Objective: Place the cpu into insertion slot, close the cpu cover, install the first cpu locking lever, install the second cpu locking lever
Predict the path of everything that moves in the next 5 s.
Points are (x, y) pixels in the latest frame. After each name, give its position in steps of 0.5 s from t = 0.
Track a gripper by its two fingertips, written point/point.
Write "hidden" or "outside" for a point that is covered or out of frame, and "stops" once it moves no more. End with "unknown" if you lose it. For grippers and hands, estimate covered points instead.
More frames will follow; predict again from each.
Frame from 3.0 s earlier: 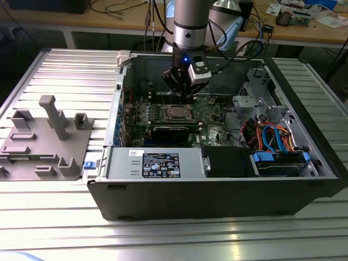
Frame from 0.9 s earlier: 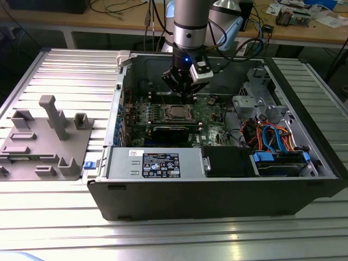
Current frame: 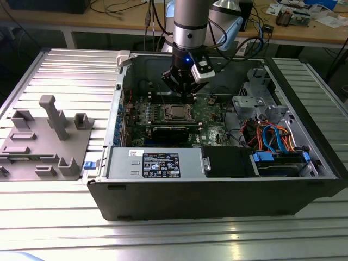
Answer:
gripper: (183, 102)/(182, 102) (182, 102)/(181, 102) (181, 102)/(180, 102) (180, 102)/(180, 102) (180, 102)/(180, 102) (180, 102)/(180, 102) (179, 102)/(179, 102) (178, 102)/(178, 102) (177, 102)/(177, 102) (176, 102)/(176, 102) (174, 102)/(174, 102)

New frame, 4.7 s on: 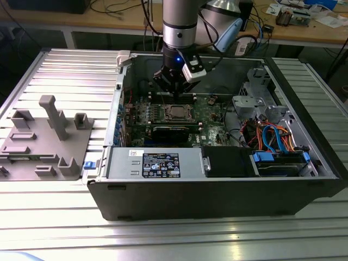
gripper: (175, 102)/(175, 102) (173, 101)/(173, 101) (173, 101)/(172, 101) (172, 100)/(172, 100) (171, 99)/(170, 99) (170, 99)/(169, 99) (168, 99)/(168, 99) (166, 99)/(166, 99) (164, 99)/(164, 99) (162, 99)/(162, 99) (160, 99)/(160, 99)

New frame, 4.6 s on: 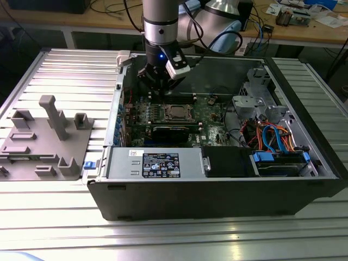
gripper: (162, 99)/(161, 99) (160, 99)/(159, 99) (158, 99)/(157, 99) (155, 99)/(155, 99) (155, 97)/(155, 97) (154, 95)/(154, 95) (154, 93)/(154, 93) (154, 90)/(154, 90) (155, 90)/(155, 90) (157, 90)/(157, 90) (159, 90)/(159, 90)

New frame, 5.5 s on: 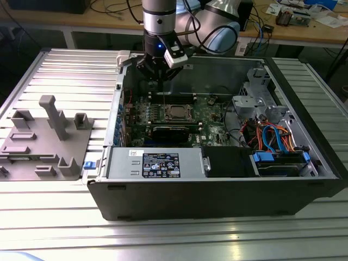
metal CPU locking lever: (164, 96) (164, 96) (166, 96) (167, 96) (170, 98) (173, 99) stops
gripper: (160, 90)/(160, 90) (161, 90)/(161, 90) (163, 90)/(163, 90) (165, 90)/(164, 90) (166, 90)/(166, 90) (168, 90)/(168, 90) (169, 90)/(168, 90) (169, 91)/(169, 91) (170, 91)/(170, 91) stops

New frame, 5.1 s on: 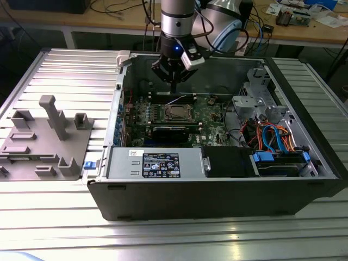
gripper: (173, 91)/(173, 91) (174, 91)/(173, 91) (175, 92)/(175, 92) (176, 92)/(175, 92) (176, 93)/(175, 93) (175, 94)/(175, 94) (174, 95)/(174, 95) (173, 97)/(173, 97) stops

